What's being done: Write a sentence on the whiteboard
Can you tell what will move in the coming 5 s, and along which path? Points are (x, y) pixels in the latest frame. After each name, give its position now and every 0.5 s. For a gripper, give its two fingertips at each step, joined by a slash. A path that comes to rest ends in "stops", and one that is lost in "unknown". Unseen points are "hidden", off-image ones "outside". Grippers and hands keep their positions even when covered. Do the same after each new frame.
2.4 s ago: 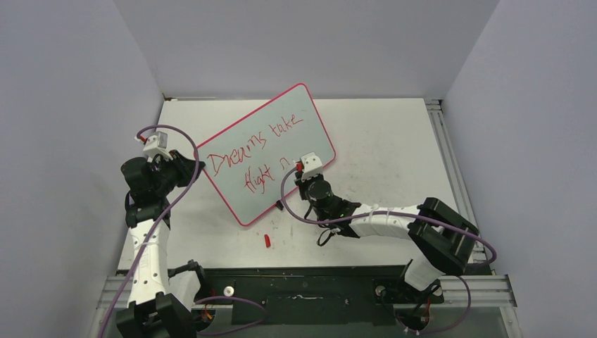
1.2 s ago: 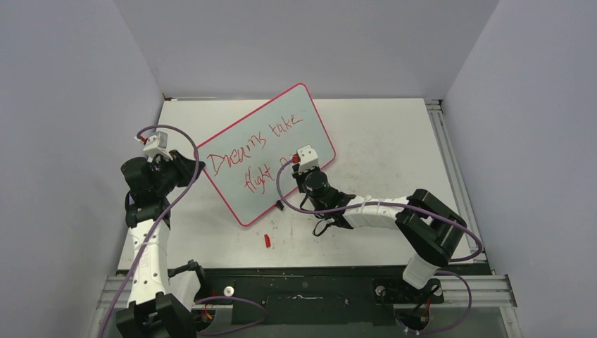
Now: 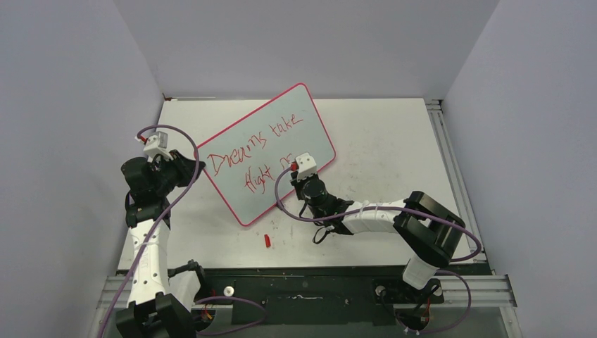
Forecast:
white marker pen: (298, 178) (300, 176) (301, 173) (301, 171) (303, 169) (301, 168) (302, 167) (303, 167) (304, 166) (306, 167) (308, 170)
robot's right gripper: (296, 175)/(300, 173) (300, 172)/(304, 171) (297, 168)/(301, 167) (299, 166)/(303, 164) (301, 165)/(305, 163) (300, 164)/(303, 163) (301, 167)/(305, 166) (305, 173)/(308, 172) (303, 164)/(307, 162) (304, 165)/(308, 164) (308, 173)/(311, 171)

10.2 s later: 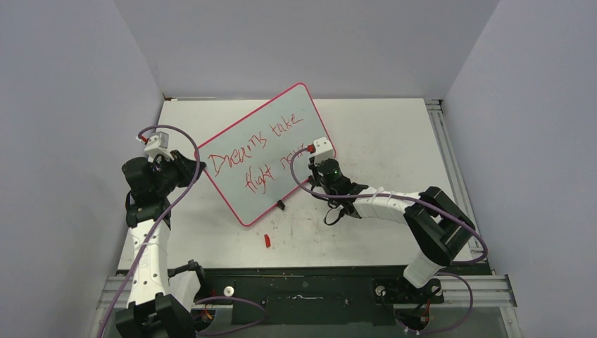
white marker pen: (314, 162) (313, 163) (312, 164) (315, 163) (324, 163) (334, 164) (343, 167) (339, 180) (336, 185) stops
robot's left gripper: (202, 163)/(204, 163) (202, 163)/(204, 163) (202, 163)/(204, 163) (201, 163)/(205, 163) (197, 167)/(213, 164) (182, 173)/(211, 170) (181, 189)/(205, 184) (218, 210)/(238, 207) (259, 230)/(277, 231) (263, 239)/(275, 239) (263, 241)/(270, 241)
robot's right gripper: (316, 166)/(320, 165) (315, 171)/(318, 170) (315, 171)/(318, 170) (316, 170)/(319, 168) (327, 154)/(331, 152) (339, 158)/(343, 157) (340, 173)/(343, 172) (334, 184)/(338, 183) stops

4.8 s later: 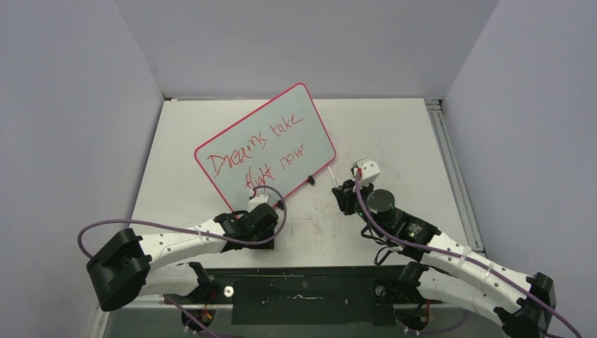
white marker pen: (337, 185) (339, 186) (328, 207) (323, 228) (325, 248) (326, 254) (325, 256) (324, 256) (324, 257) (323, 259) (320, 263)
robot's left gripper: (261, 242)/(272, 242) (265, 241)/(267, 241) (274, 220)/(277, 221) (275, 230)/(277, 233) (282, 238)/(283, 241) (287, 247)/(288, 250) (289, 251)/(289, 255) (289, 252)/(289, 256) (289, 252)/(290, 256) (290, 256)/(290, 259) (291, 260)/(291, 264)
robot's right gripper: (334, 188)/(338, 187) (335, 190)/(339, 188) (322, 208)/(325, 206) (320, 235)/(321, 232) (325, 255)/(326, 253) (324, 258)/(325, 256) (323, 258)/(324, 256) (322, 260)/(323, 258) (321, 260)/(322, 258) (321, 262)/(322, 260) (319, 267)/(320, 265)

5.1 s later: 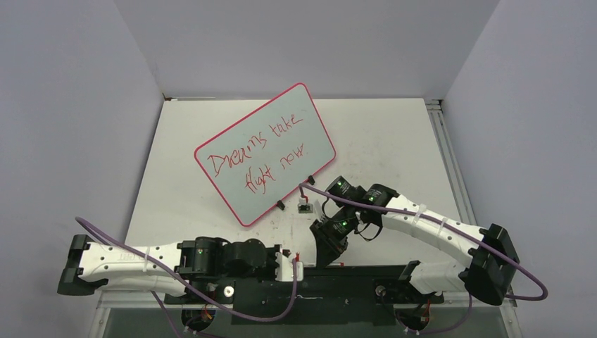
white marker pen: (319, 264) (315, 266) (313, 269) (313, 269) (312, 266) (312, 252) (308, 223) (303, 208) stops
red marker cap: hidden hidden hidden hidden hidden (295, 241) (293, 210) (291, 191) stops
robot's left gripper: (291, 261)/(291, 265) (294, 262)/(294, 266) (293, 263)/(293, 267) (293, 264)/(292, 267) (291, 259)/(291, 263) (293, 238)/(295, 254) (273, 203)/(292, 223) (280, 172)/(297, 181) (288, 177)/(294, 180) stops
robot's right gripper: (318, 268)/(319, 266) (313, 270)/(314, 268) (311, 272)/(312, 270) (310, 272)/(311, 270) (310, 269)/(311, 268) (308, 258)/(309, 255) (306, 226)/(308, 223) (299, 206)/(301, 203) stops

